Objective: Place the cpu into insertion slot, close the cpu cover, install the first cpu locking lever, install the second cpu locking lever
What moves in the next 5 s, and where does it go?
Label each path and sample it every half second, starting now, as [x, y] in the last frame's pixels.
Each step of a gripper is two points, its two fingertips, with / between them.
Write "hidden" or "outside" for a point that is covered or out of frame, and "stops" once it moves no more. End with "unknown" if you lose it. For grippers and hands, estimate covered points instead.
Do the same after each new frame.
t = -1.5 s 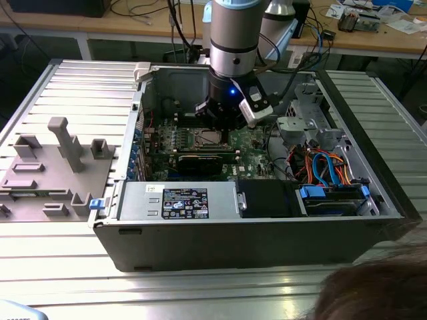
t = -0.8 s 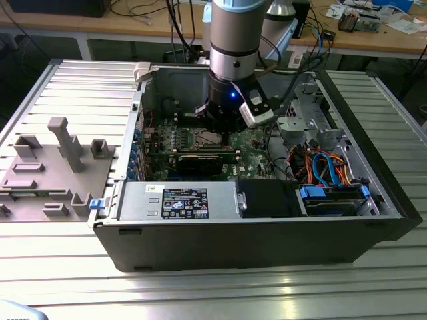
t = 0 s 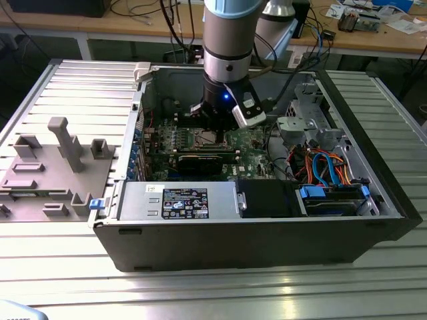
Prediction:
gripper: [219, 140]/[219, 140] [210, 141]/[209, 141] [207, 142]/[207, 142] [207, 144]/[207, 144] [207, 146]/[207, 146] [207, 148]/[206, 148] [207, 149]/[206, 149] [207, 148]/[207, 148] [207, 145]/[207, 145] [207, 143]/[207, 143] [208, 140]/[207, 140]

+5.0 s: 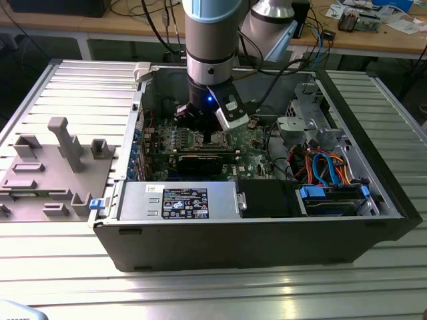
gripper: [208, 140]/[207, 140] [206, 140]/[206, 140] [198, 144]/[198, 144] [195, 147]/[195, 147] stops

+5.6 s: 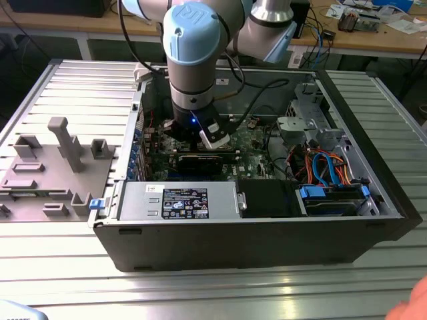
gripper: [194, 147]/[194, 147] [194, 146]/[194, 146] [194, 146]/[194, 146] [197, 145]/[196, 145] [202, 146]/[202, 146] [203, 147]/[203, 147] [204, 147]/[203, 147] [204, 147]/[204, 147] [206, 148]/[206, 148] [210, 148]/[210, 148] [216, 148]/[216, 148]

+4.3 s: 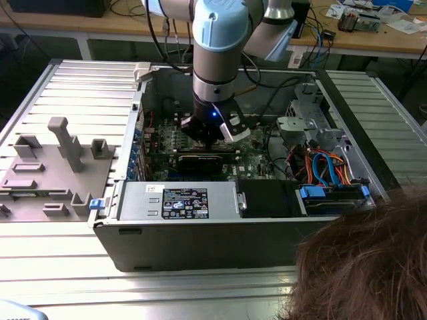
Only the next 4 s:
gripper: [209, 148]/[208, 148] [213, 148]/[213, 148] [219, 148]/[219, 148] [224, 148]/[223, 148] [226, 148]/[226, 148] [230, 147]/[230, 147] [233, 146]/[233, 146] [232, 144]/[232, 144] [229, 142]/[228, 142]

